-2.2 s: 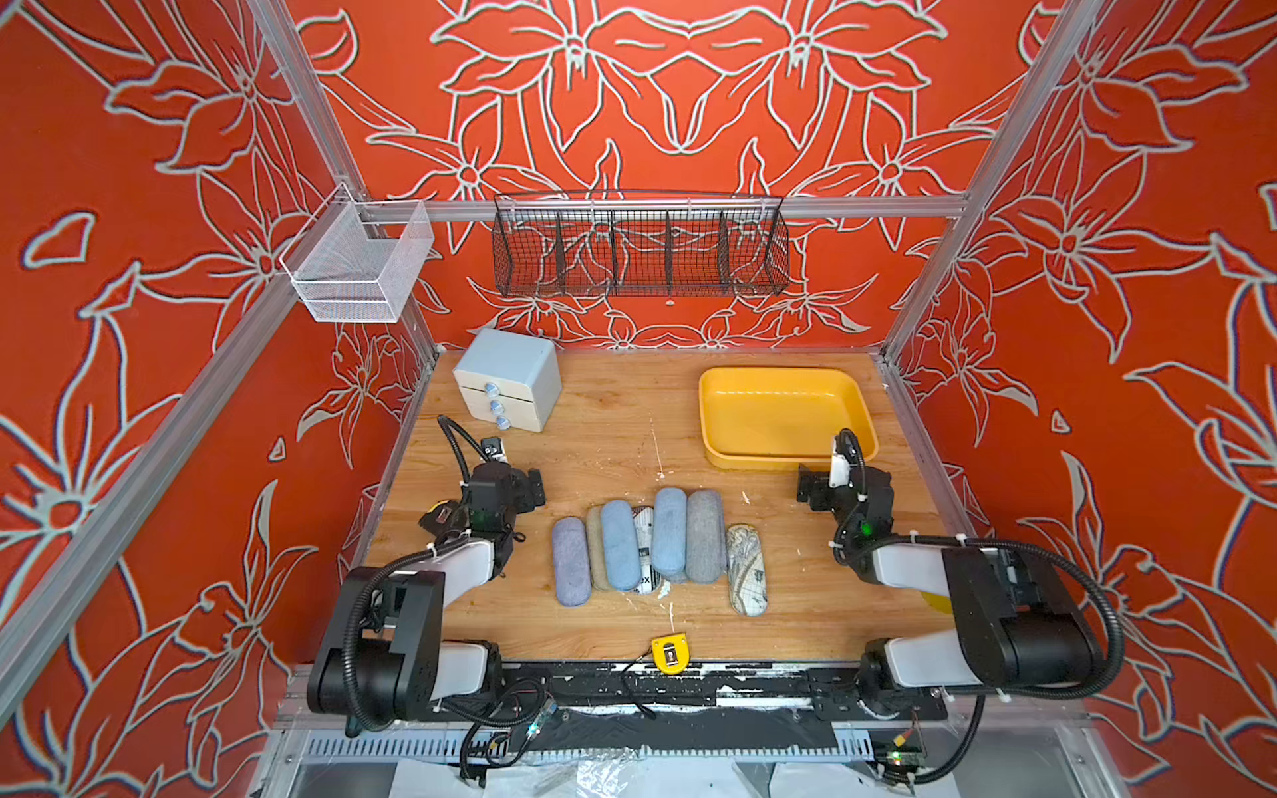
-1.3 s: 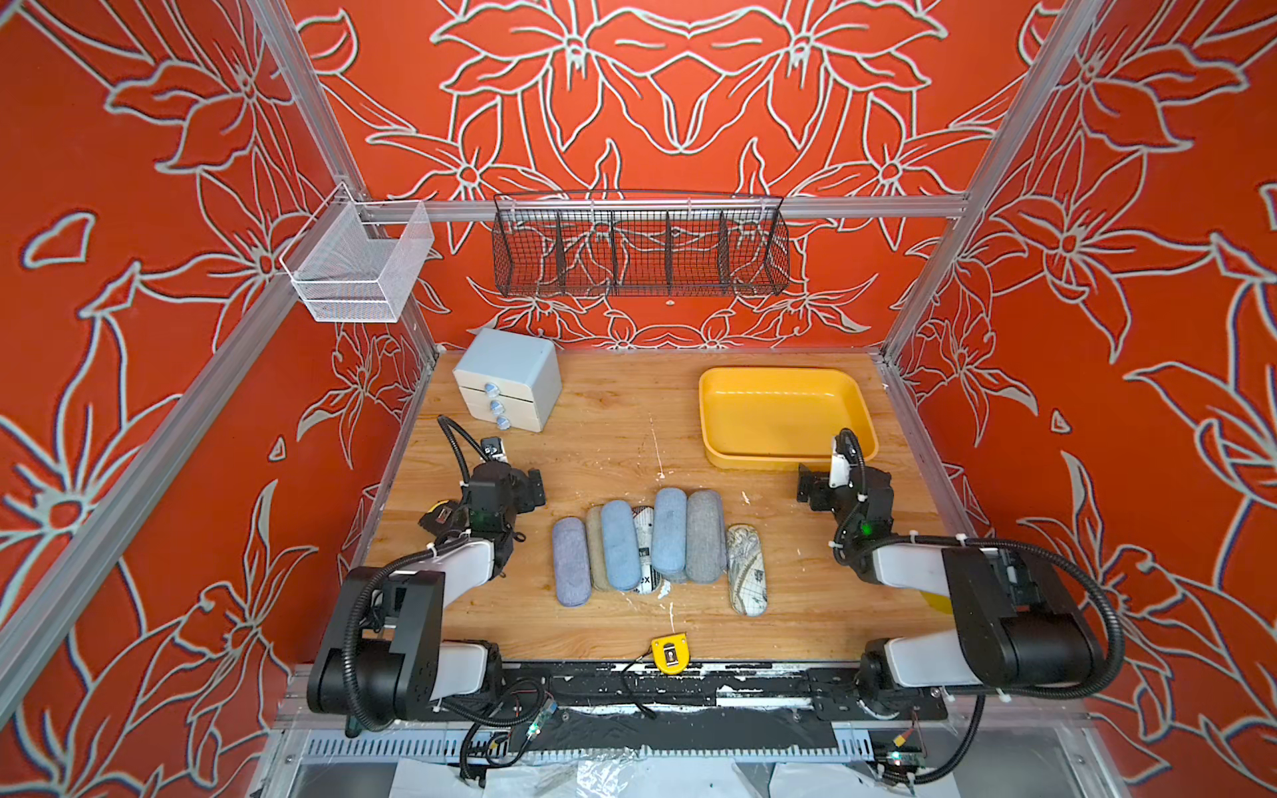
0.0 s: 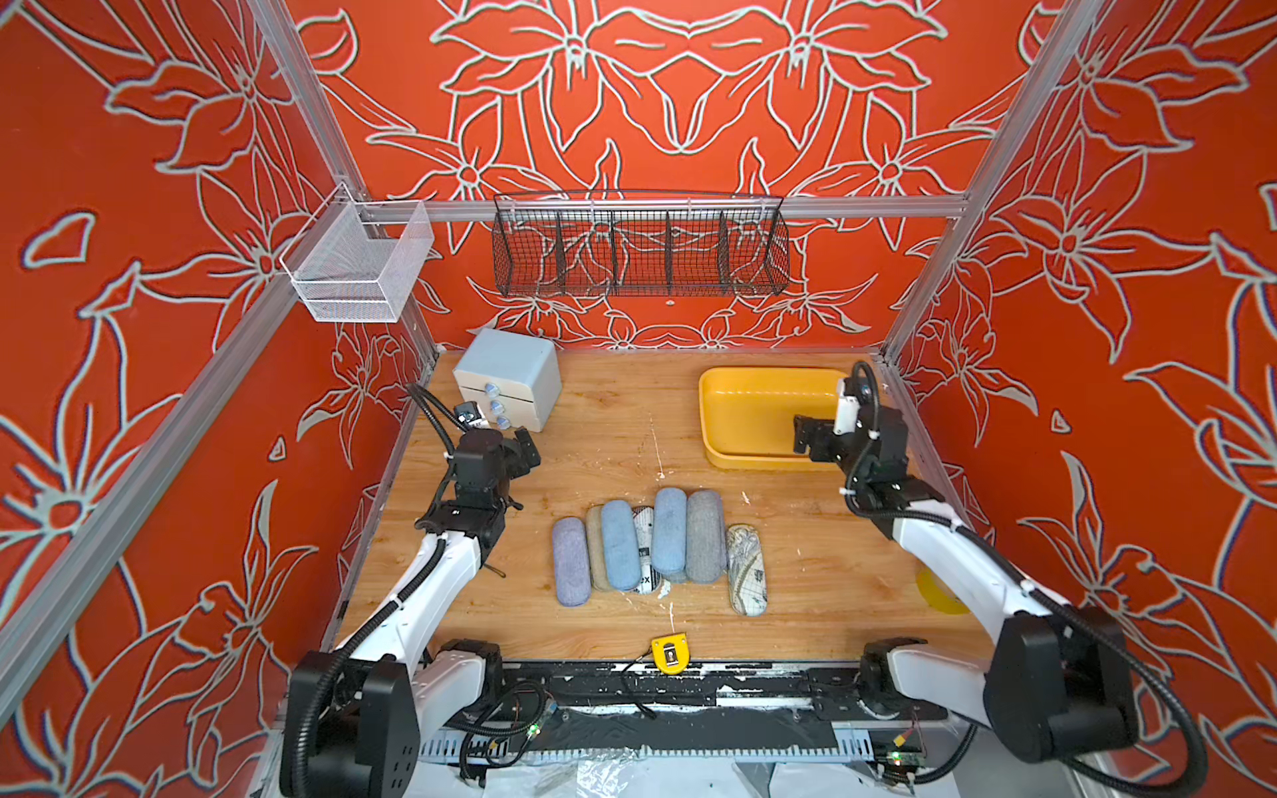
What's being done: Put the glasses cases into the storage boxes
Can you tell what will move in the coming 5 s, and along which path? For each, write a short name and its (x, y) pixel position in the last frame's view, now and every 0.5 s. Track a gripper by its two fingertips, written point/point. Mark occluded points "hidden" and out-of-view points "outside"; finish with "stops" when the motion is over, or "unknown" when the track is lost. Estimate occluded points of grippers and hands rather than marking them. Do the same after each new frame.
yellow plastic storage box: (786, 417) (786, 417) (786, 417) (783, 417) (764, 413) (734, 408) (702, 407) (671, 404) stops
right gripper: (796, 449)/(796, 421) (696, 435)/(692, 409) (692, 439)/(687, 415) (690, 440)/(684, 416) (670, 437)/(664, 414) (641, 436)/(636, 414) (613, 439)/(609, 417) (595, 446)/(591, 422) (627, 439)/(623, 414) (709, 409)/(710, 384) (738, 407)/(741, 383)

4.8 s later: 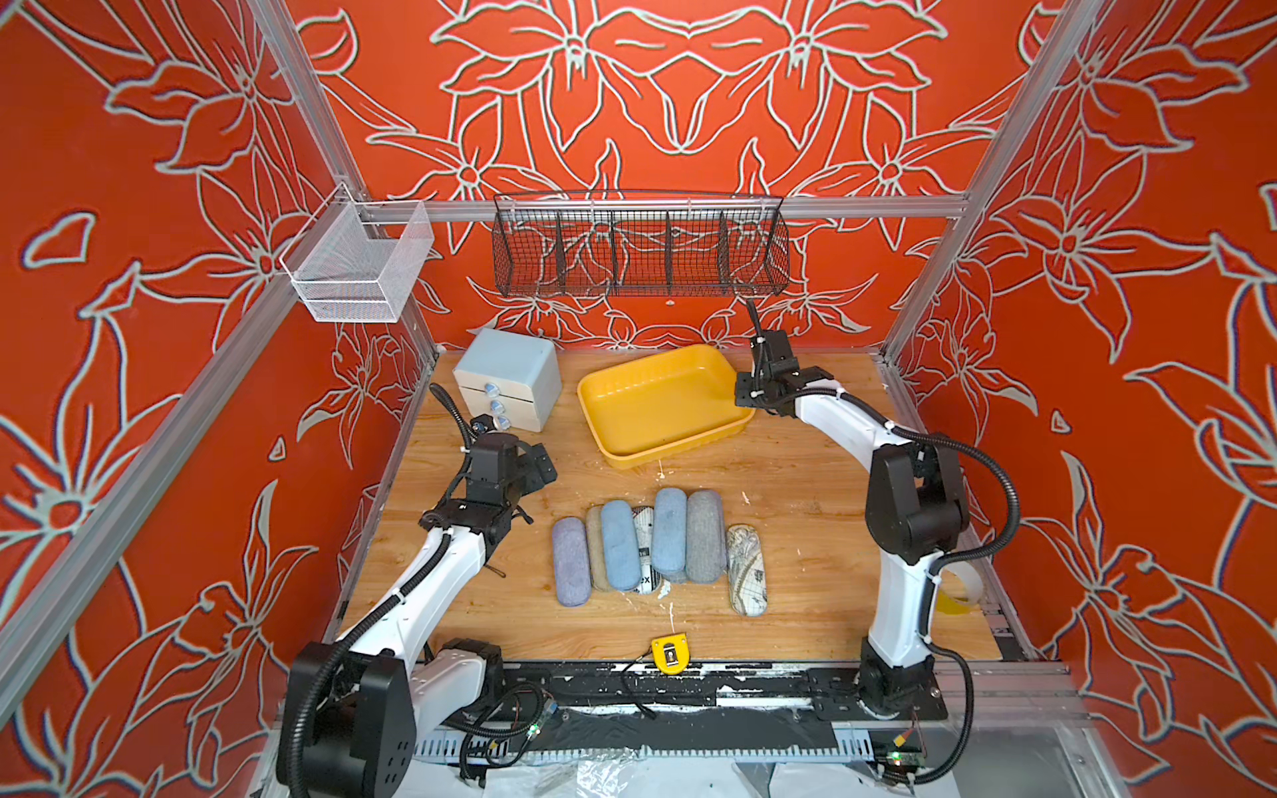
yellow plastic storage box: (664, 405) (664, 405) (663, 409) (652, 425) (648, 433) (654, 430) (661, 424) stops
left gripper: (555, 477)/(543, 449) (557, 477)/(543, 449) (557, 477)/(543, 449) (558, 476)/(545, 448) (565, 484)/(563, 455) (576, 491)/(590, 464) (589, 471)/(603, 446) (595, 458)/(615, 433) (592, 480)/(621, 448) (586, 539)/(622, 502) (604, 567)/(642, 530)
right gripper: (738, 405)/(740, 381) (738, 411)/(742, 387) (742, 421)/(744, 397) (733, 439)/(736, 415) (728, 450)/(732, 426) (730, 452)/(734, 428) (735, 454)/(740, 432) (735, 460)/(740, 435) (738, 461)/(741, 434) (753, 451)/(754, 421) (753, 462)/(755, 432)

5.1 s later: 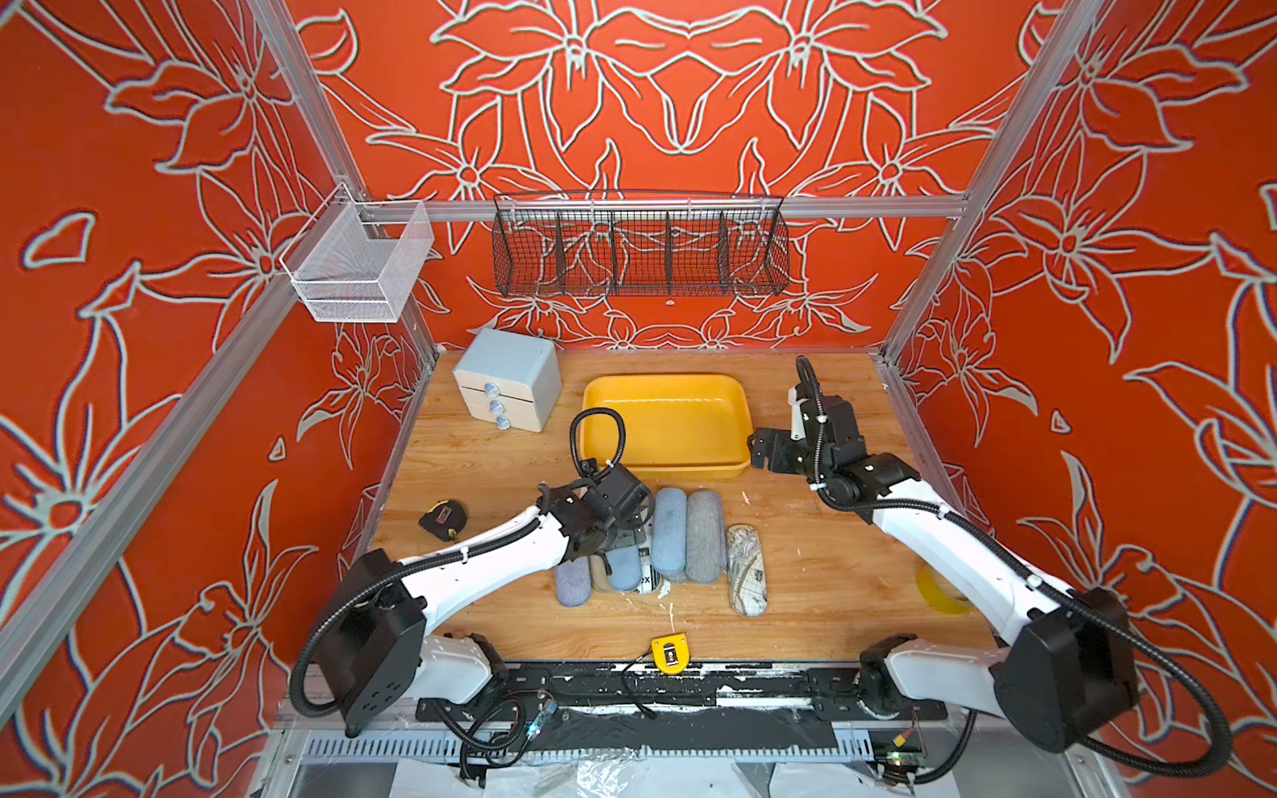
light blue glasses case: (620, 545) (620, 545) (624, 516) (628, 488) (628, 454) (622, 421) (617, 424) (610, 429) stops
left gripper: (609, 571)/(646, 535) (620, 567)/(645, 539) (621, 540)/(645, 510) (622, 513)/(645, 482) (621, 475)/(642, 448) (619, 433)/(636, 415) (620, 432)/(635, 416) (616, 437)/(629, 419) (617, 443)/(635, 426) (627, 472)/(656, 453) (637, 501)/(678, 480)
right gripper: (752, 465)/(754, 435) (750, 467)/(752, 437) (749, 468)/(751, 438) (747, 468)/(749, 438) (746, 469)/(748, 439) (746, 469)/(747, 439) (744, 471)/(745, 441) (745, 473)/(747, 443) (746, 475)/(748, 445) (747, 487)/(747, 457) (748, 498)/(747, 468)

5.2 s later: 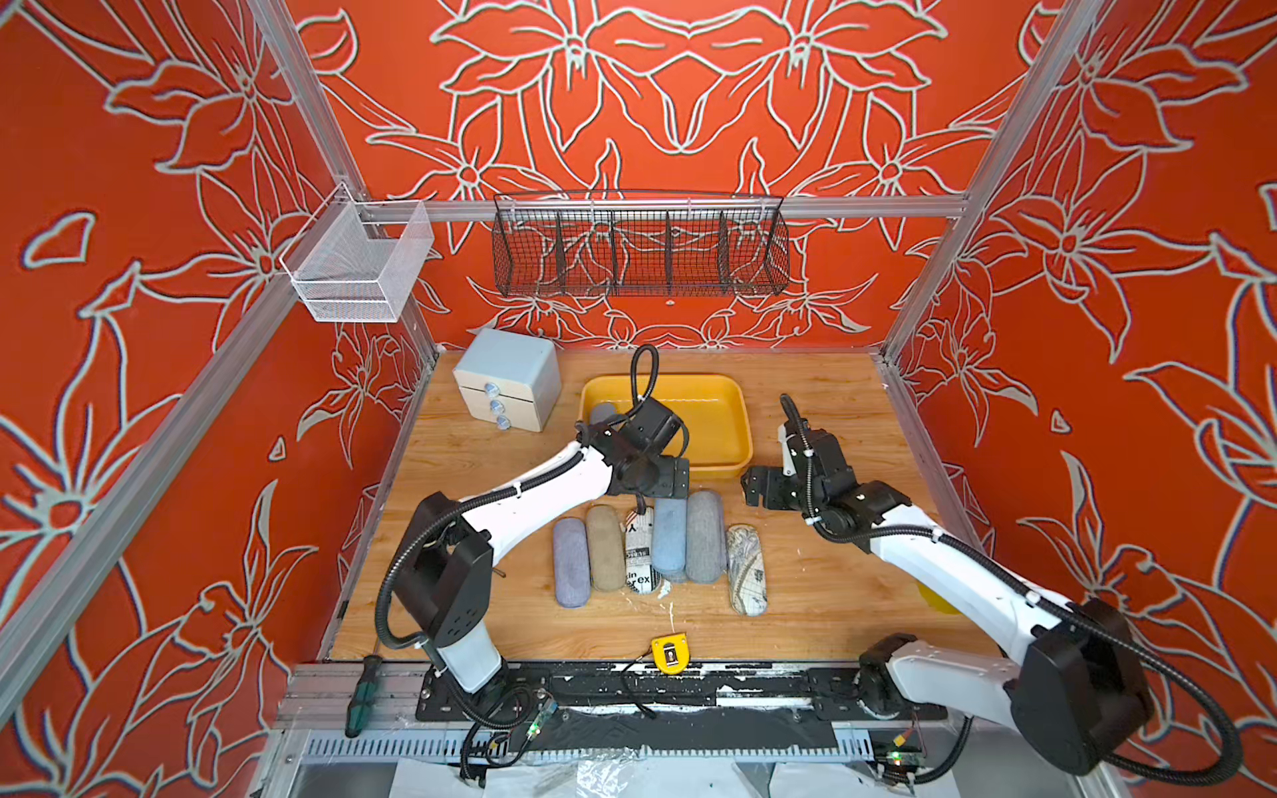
light blue glasses case: (668, 533) (668, 533) (668, 533) (668, 533) (668, 533) (668, 533) (668, 520) (657, 458) (648, 433) (642, 424) (638, 427)
left gripper: (641, 513)/(686, 491) (640, 535)/(687, 513) (649, 543)/(692, 520) (655, 543)/(691, 521) (658, 543)/(690, 521) (660, 541)/(689, 521) (660, 533)/(688, 511) (646, 475)/(672, 451) (639, 445)/(662, 425) (636, 430)/(656, 414) (632, 433)/(653, 417)

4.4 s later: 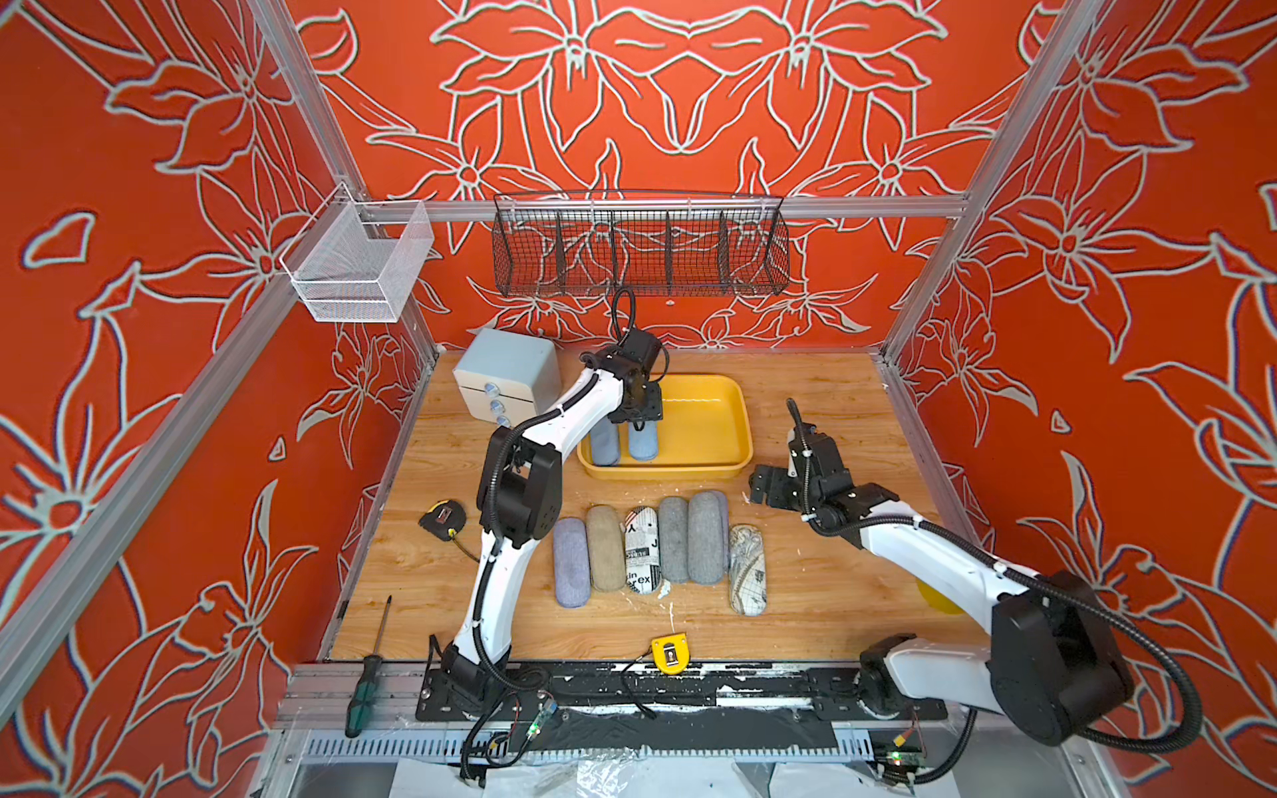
gray fabric glasses case: (704, 537) (704, 537) (704, 537) (704, 537) (704, 537) (704, 537) (704, 537) (704, 537) (703, 537) (700, 523) (694, 483)
left gripper: (636, 429)/(657, 413) (632, 432)/(654, 416) (629, 435)/(651, 419) (633, 421)/(664, 400) (654, 470)/(695, 447) (668, 539)/(716, 520) (675, 544)/(725, 526) (681, 545)/(724, 529) (684, 545)/(721, 530) (683, 533)/(717, 515) (675, 495)/(708, 474)
right gripper: (752, 501)/(754, 471) (750, 500)/(752, 471) (748, 499)/(750, 471) (746, 497)/(748, 467) (759, 493)/(762, 464) (776, 487)/(782, 459) stops

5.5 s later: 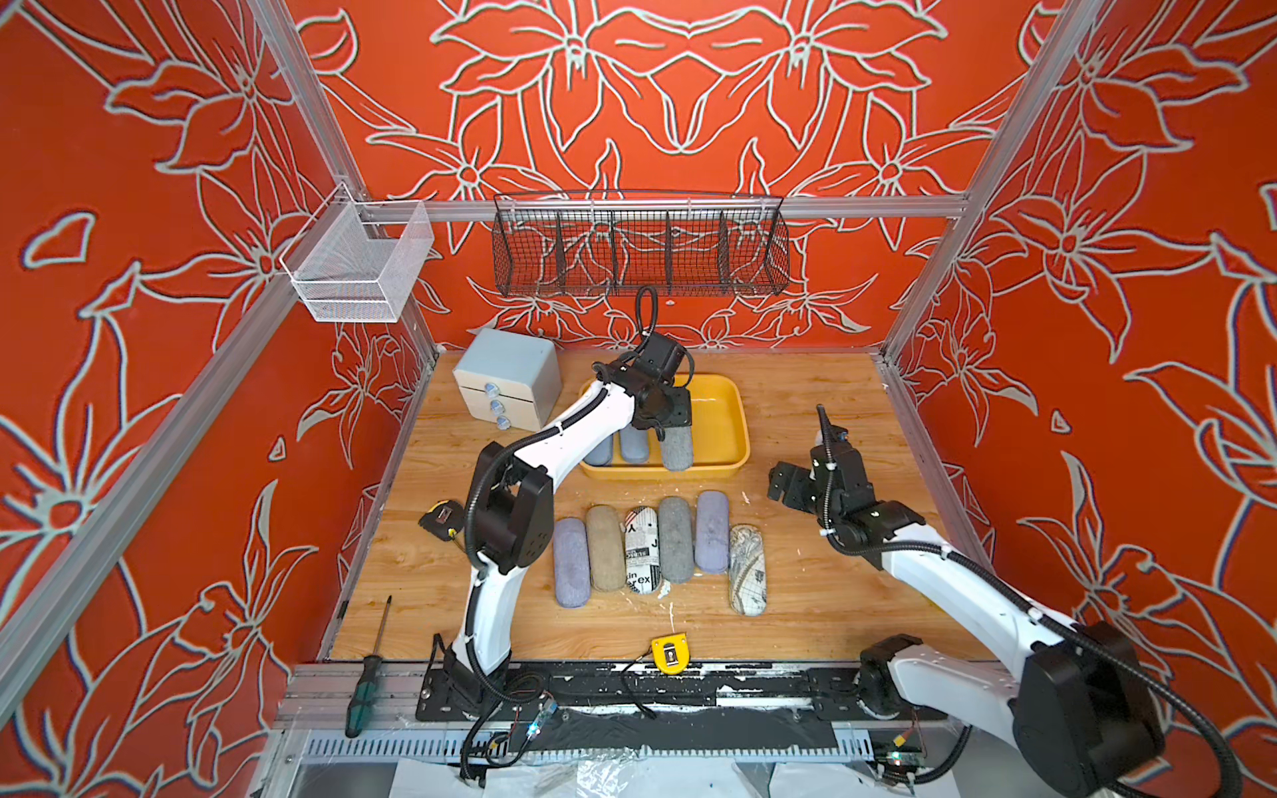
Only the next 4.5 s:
left gripper: (660, 439)/(686, 419) (658, 430)/(682, 414) (655, 433)/(679, 417) (651, 434)/(675, 418) (651, 421)/(681, 401) (652, 413)/(687, 392) (651, 421)/(689, 402) (639, 436)/(685, 412) stops
right gripper: (770, 497)/(774, 469) (768, 497)/(772, 469) (765, 498)/(771, 470) (764, 499)/(770, 471) (762, 502)/(767, 474) (755, 517)/(758, 488) (741, 559)/(740, 526) (735, 581)/(739, 548) (734, 584)/(744, 552) (743, 583)/(753, 551)

